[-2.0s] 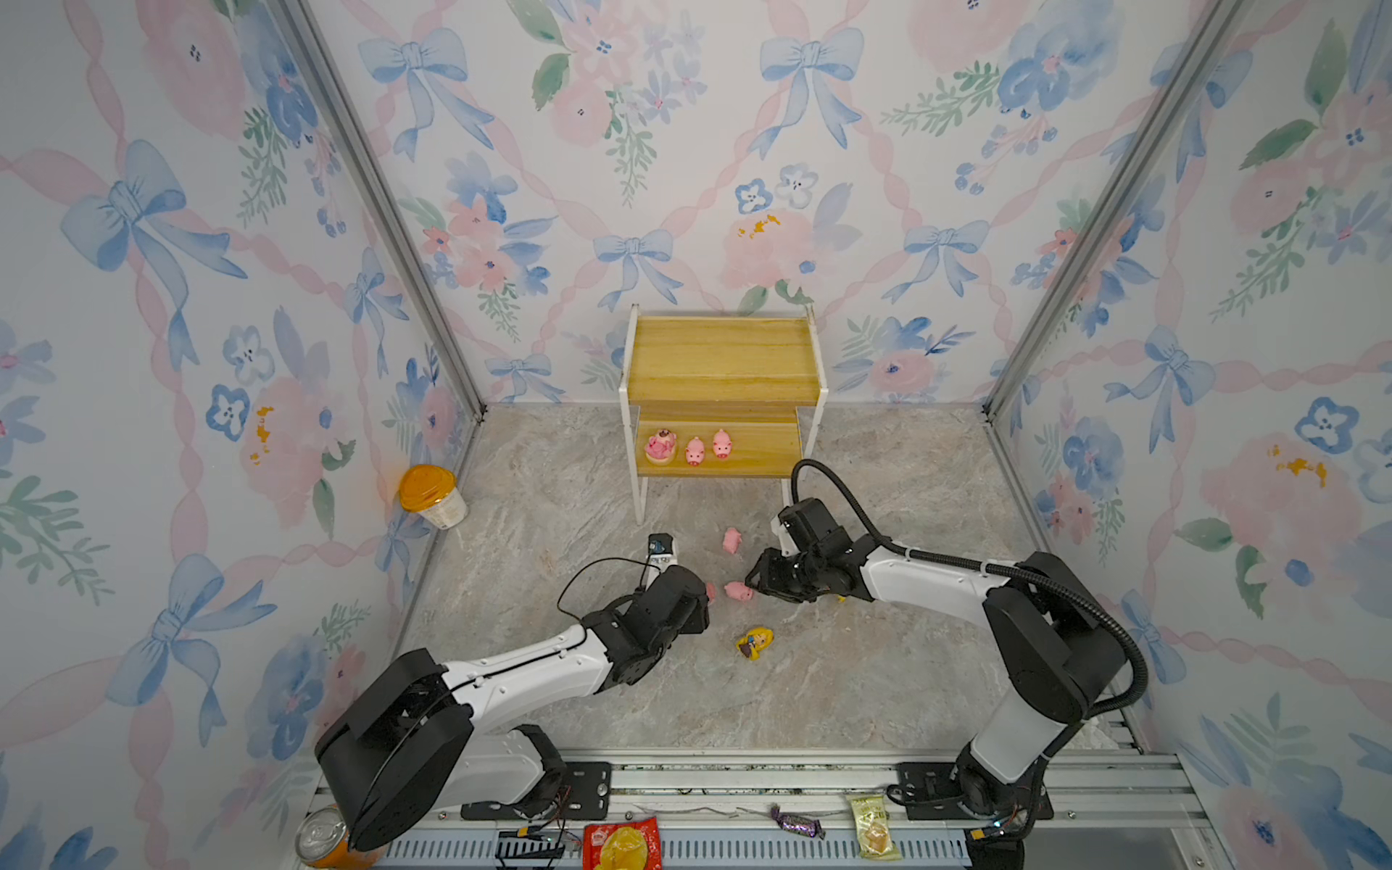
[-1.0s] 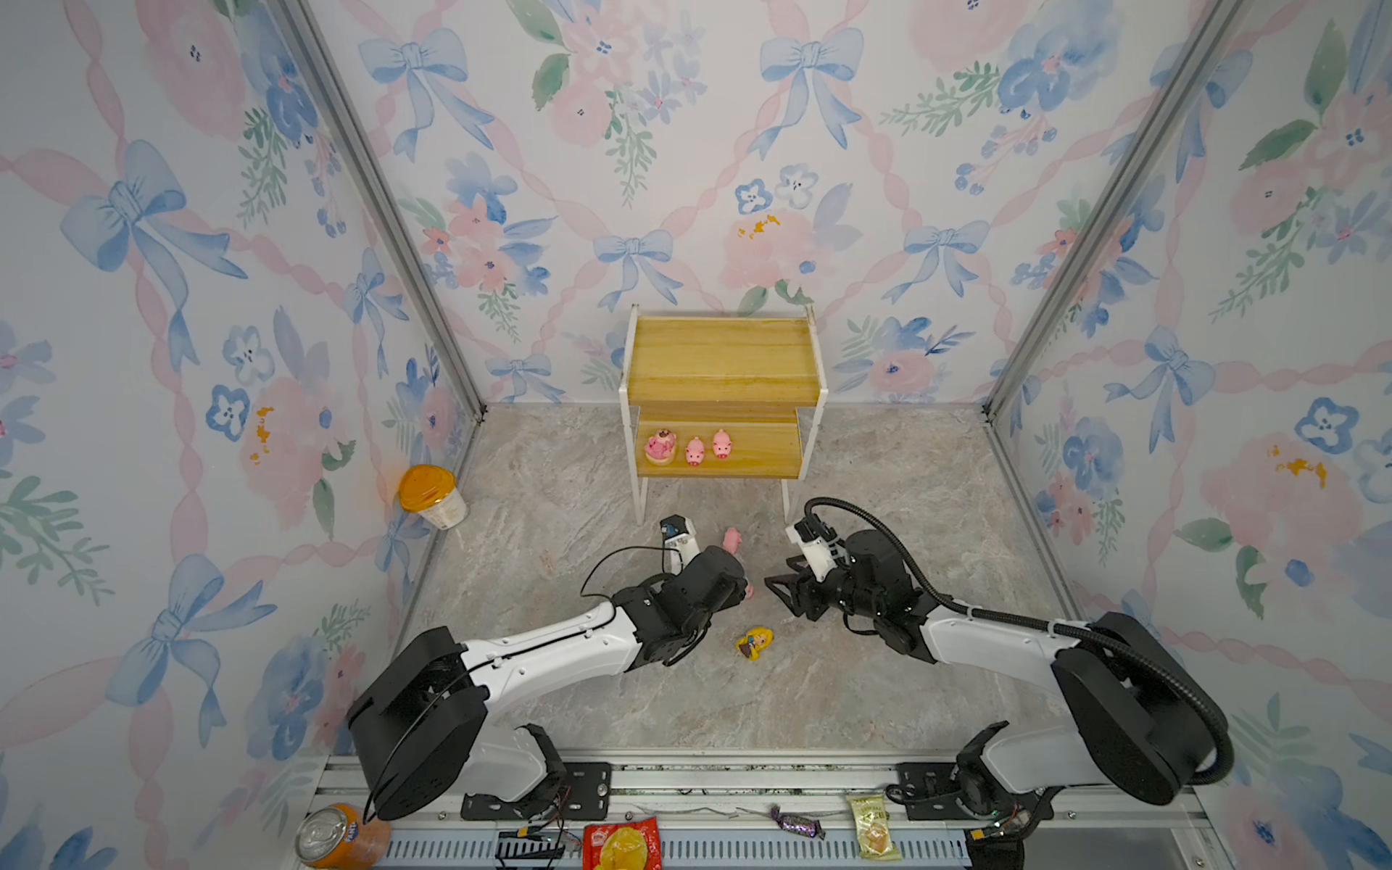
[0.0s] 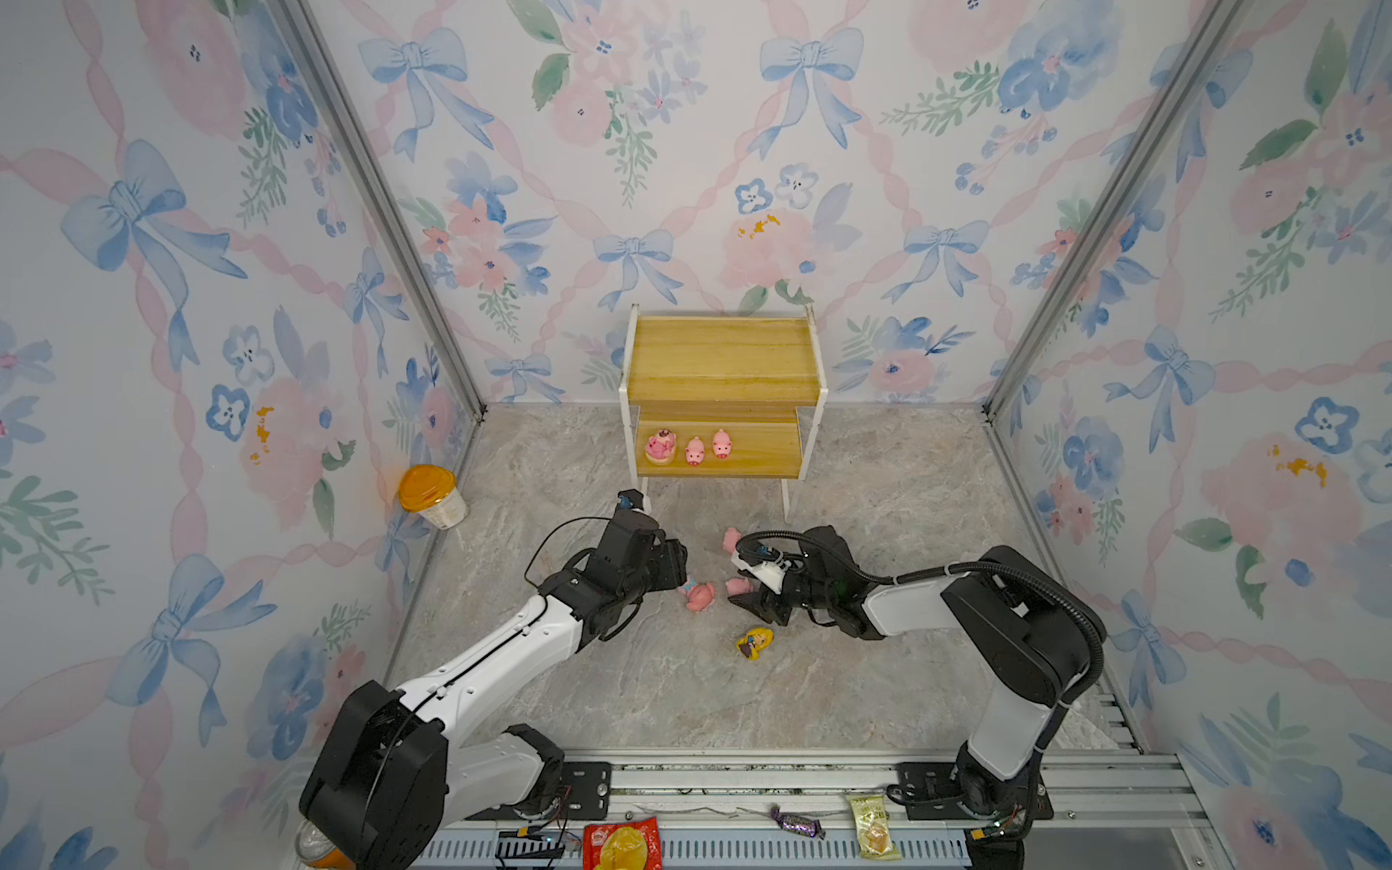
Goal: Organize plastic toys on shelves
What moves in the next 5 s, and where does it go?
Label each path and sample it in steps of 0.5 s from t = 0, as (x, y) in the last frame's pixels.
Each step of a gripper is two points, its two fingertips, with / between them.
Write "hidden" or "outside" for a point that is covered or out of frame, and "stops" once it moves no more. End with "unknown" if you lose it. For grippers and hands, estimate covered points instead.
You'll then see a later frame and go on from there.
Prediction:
pink pig toy: (739, 589) (739, 589) (744, 585) (746, 543) hidden hidden hidden hidden hidden hidden hidden
robot's left gripper: (651, 558)/(685, 553) (653, 553)/(687, 547) (653, 549)/(686, 543) (648, 541)/(682, 537) (647, 523)/(685, 525) (629, 527)/(669, 534) (612, 533)/(652, 538) (600, 531)/(640, 534) stops
robot's right gripper: (729, 600)/(738, 574) (734, 605)/(742, 584) (740, 596)/(746, 584) (735, 550)/(743, 543) (741, 507)/(753, 503) (738, 480)/(750, 478) (743, 461)/(756, 461) stops

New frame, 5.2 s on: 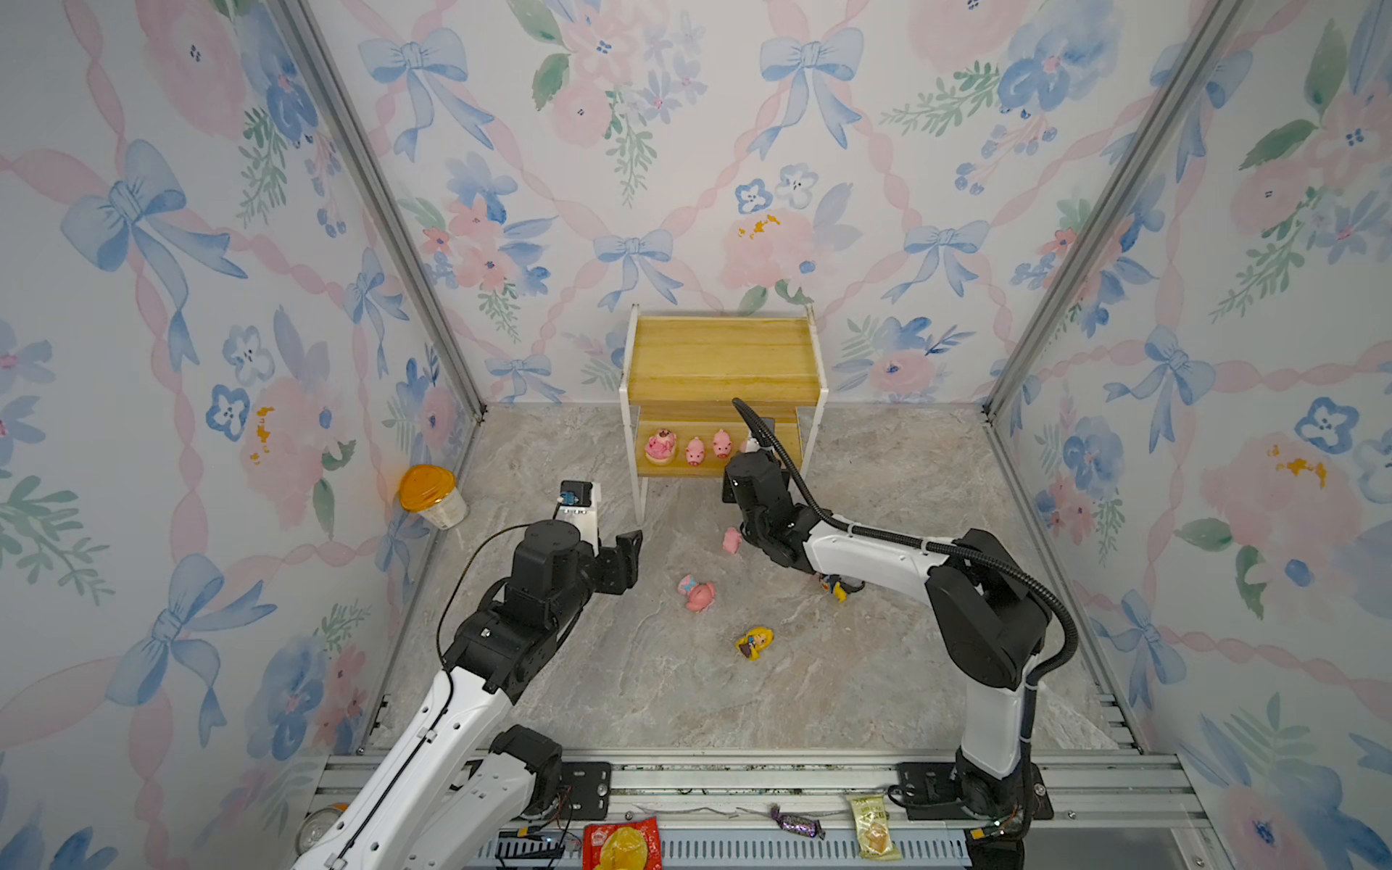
robot's left gripper: (599, 533)/(640, 535) (599, 533)/(640, 535) (599, 532)/(640, 535) (599, 532)/(640, 535) (599, 534)/(640, 537) (638, 554)/(676, 558) (685, 582)/(723, 589) (695, 584)/(732, 590) (697, 585)/(734, 591) (694, 582)/(731, 587) (681, 581)/(718, 585)
robot's right gripper: (739, 452)/(760, 453) (737, 448)/(764, 450) (738, 446)/(767, 448) (743, 449)/(768, 450) (739, 479)/(761, 476) (787, 550)/(811, 545) (806, 571)/(831, 569) (802, 586)/(825, 587) (831, 564)/(854, 569) (804, 564)/(825, 569) (777, 548)/(798, 550)

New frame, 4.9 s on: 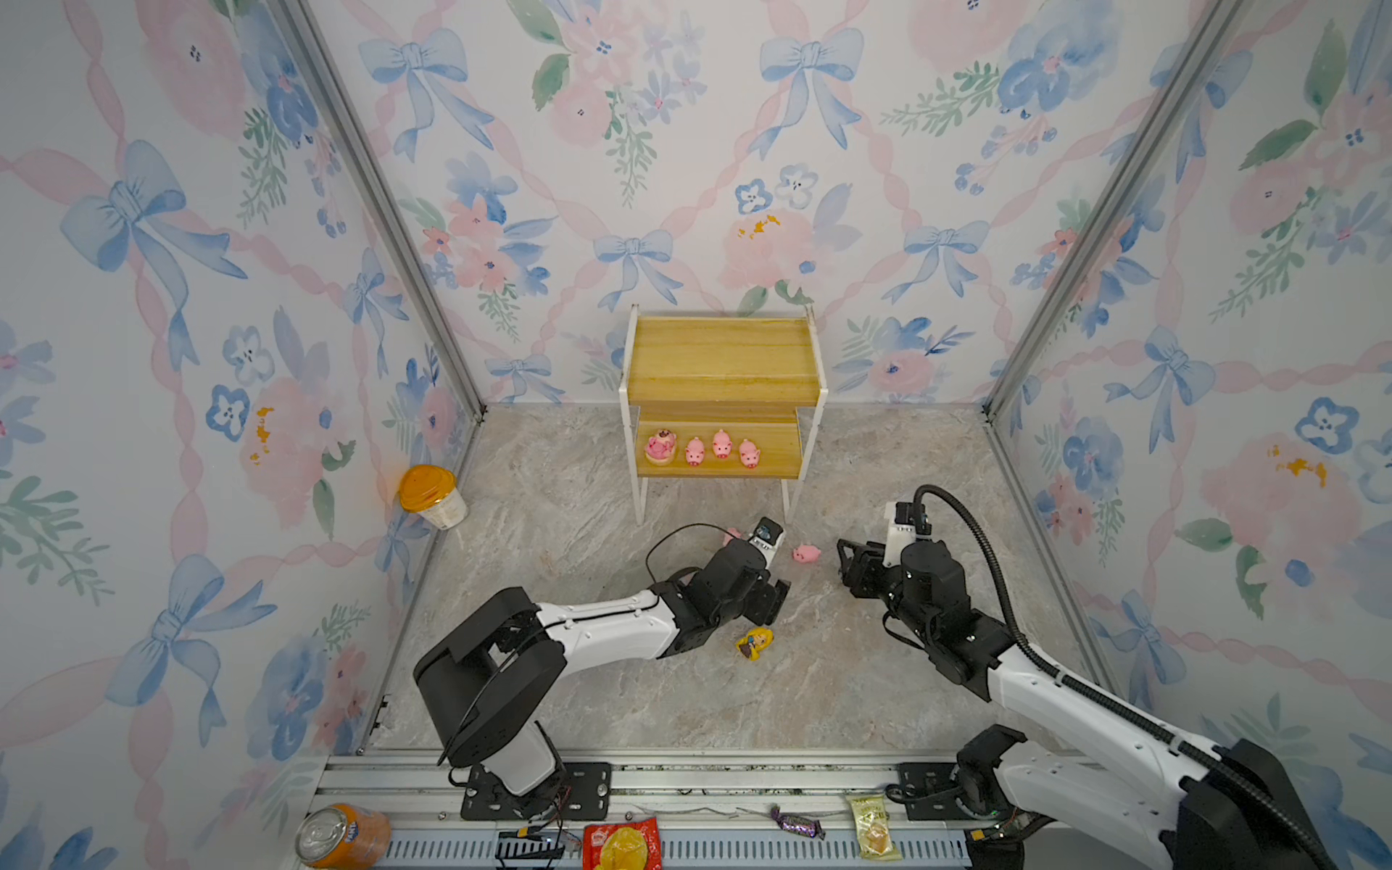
robot's left gripper: (682, 579)/(719, 583) (690, 572)/(729, 580) (782, 570)/(809, 599) (804, 548)/(824, 577) (804, 534)/(824, 564) (799, 546)/(818, 574) stops
robot's right gripper: (784, 551)/(805, 554) (800, 529)/(822, 530) (848, 545)/(876, 547) stops

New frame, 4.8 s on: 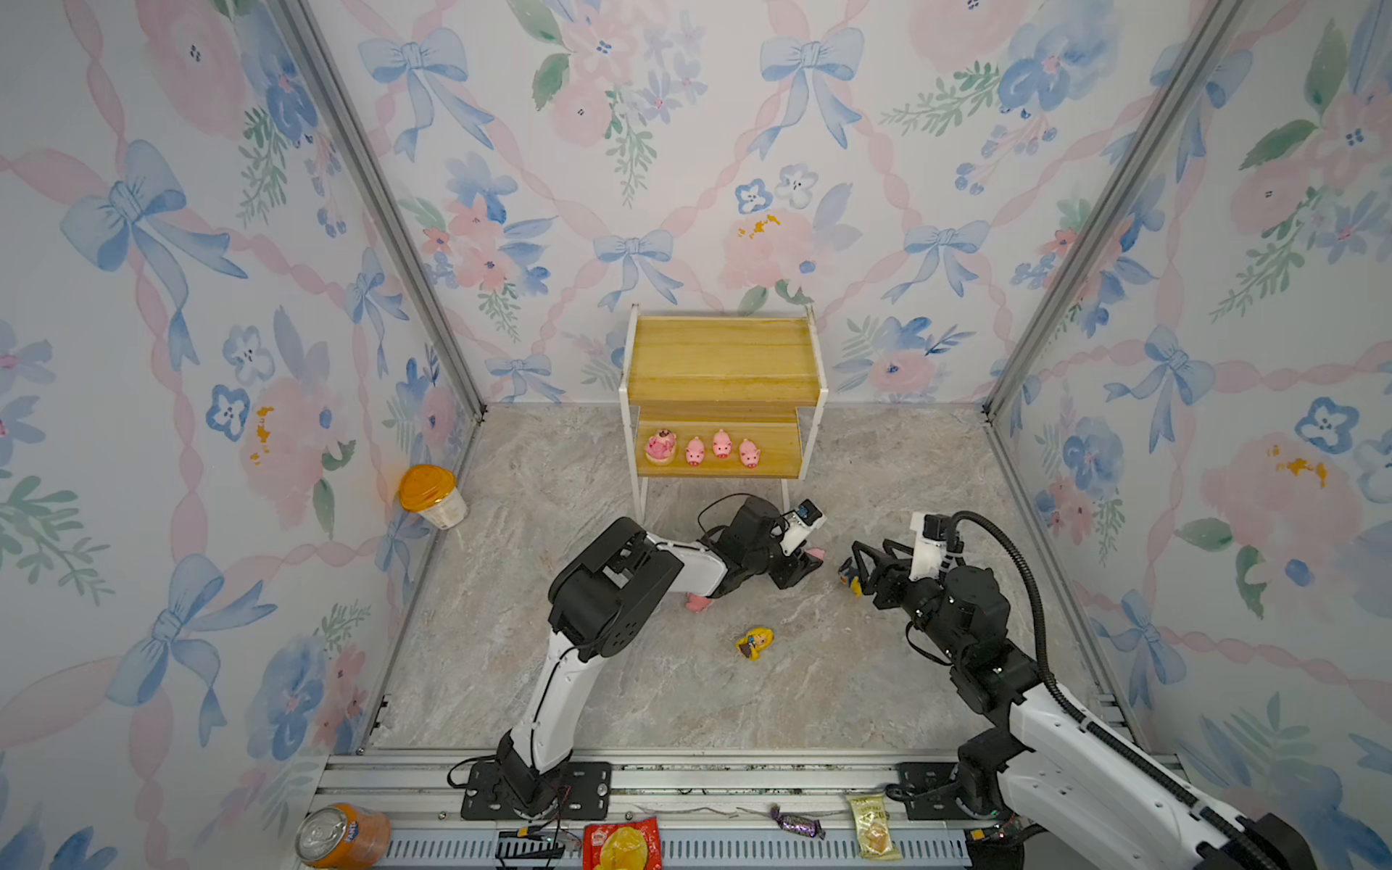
pink pig toy: (813, 555) (812, 555) (803, 553) (783, 523) (782, 480) (782, 469) hidden hidden hidden hidden hidden
robot's left gripper: (806, 546)/(821, 565) (808, 556)/(817, 569) (797, 559)/(807, 569) (772, 524)/(787, 530) (774, 484)/(790, 487) (767, 477)/(784, 479) (773, 470)/(789, 472) (778, 464)/(795, 467) (780, 460)/(798, 462) stops

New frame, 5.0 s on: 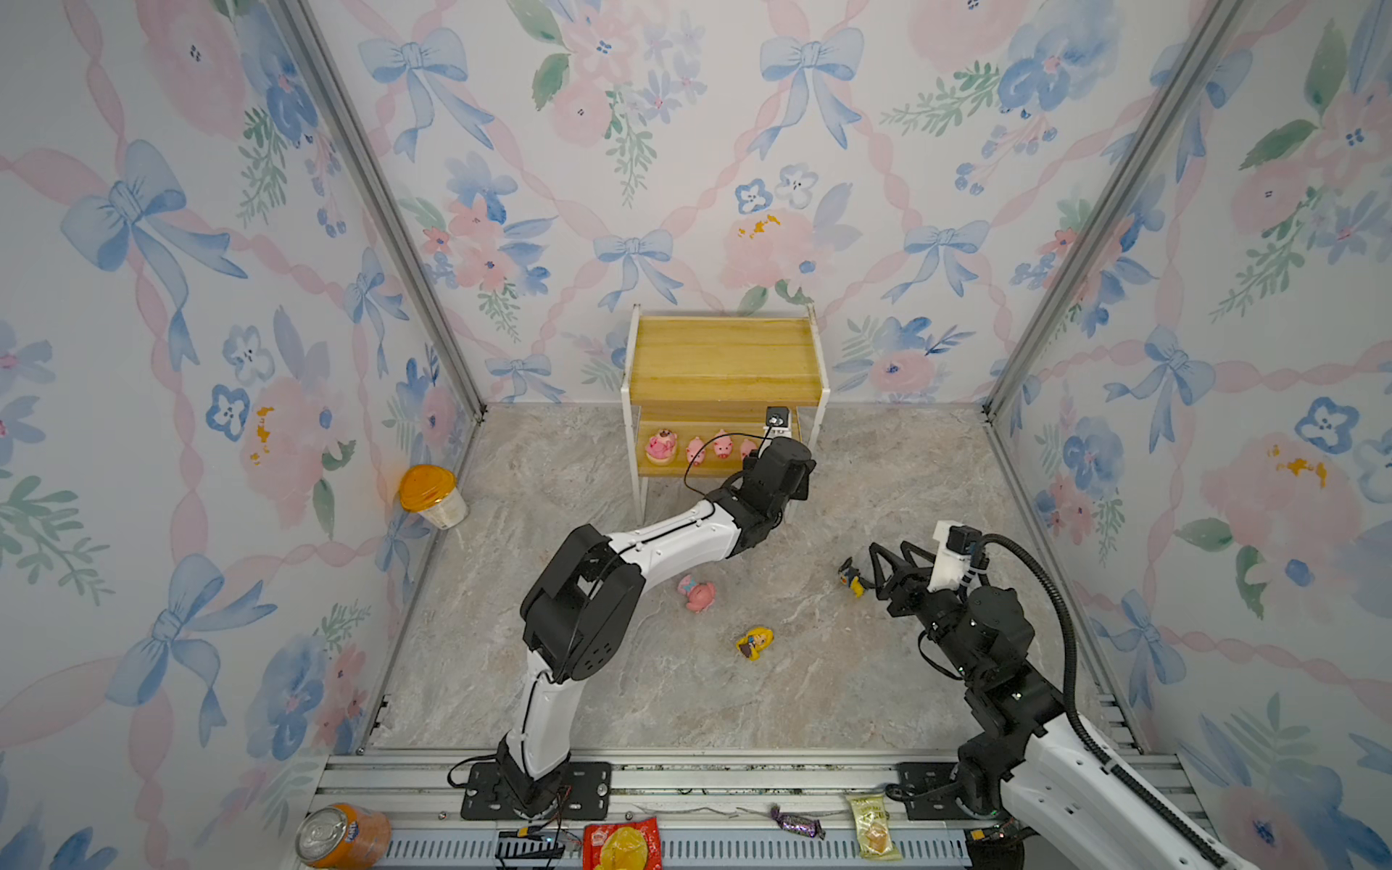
robot's left gripper: (775, 453)/(801, 455) (772, 453)/(801, 456) (772, 453)/(802, 457) (771, 454)/(802, 457) (756, 494)/(789, 500) (693, 564)/(725, 564) (727, 610)/(759, 622) (769, 616)/(796, 639) (751, 618)/(777, 643) (748, 625)/(774, 652) (744, 628)/(767, 652)
robot's right gripper: (871, 546)/(901, 545) (870, 547)/(899, 545) (868, 548)/(897, 547) (866, 549)/(895, 547) (857, 555)/(886, 553) (807, 569)/(836, 557) (811, 589)/(842, 577) (856, 571)/(888, 569) stops

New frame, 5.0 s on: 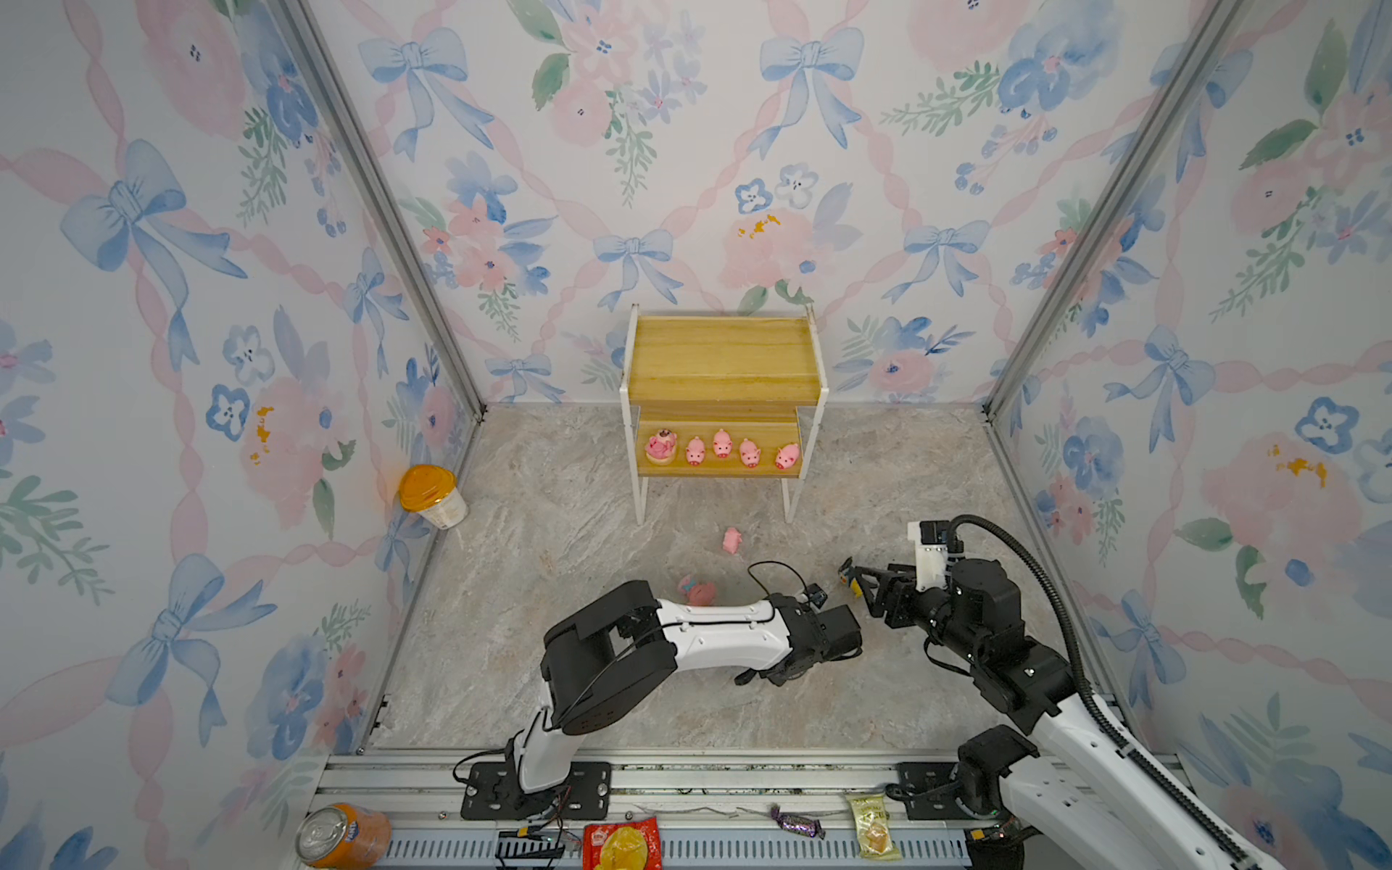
yellow toy figure: hidden hidden hidden hidden hidden hidden hidden (684, 321) (679, 338) (679, 350) (679, 352)
robot's left gripper: (744, 628)/(767, 652) (742, 626)/(757, 641) (744, 583)/(762, 593) (728, 505)/(753, 510) (714, 356)/(741, 359) (679, 302)/(704, 305) (668, 291)/(692, 291) (664, 313)/(689, 313) (664, 343)/(689, 343) (663, 351)/(688, 351) (663, 355)/(691, 355)
robot's right gripper: (856, 570)/(888, 568) (857, 570)/(889, 568) (858, 569)/(890, 566) (855, 563)/(886, 559) (829, 573)/(859, 561) (813, 572)/(843, 556) (803, 566)/(832, 549) stops

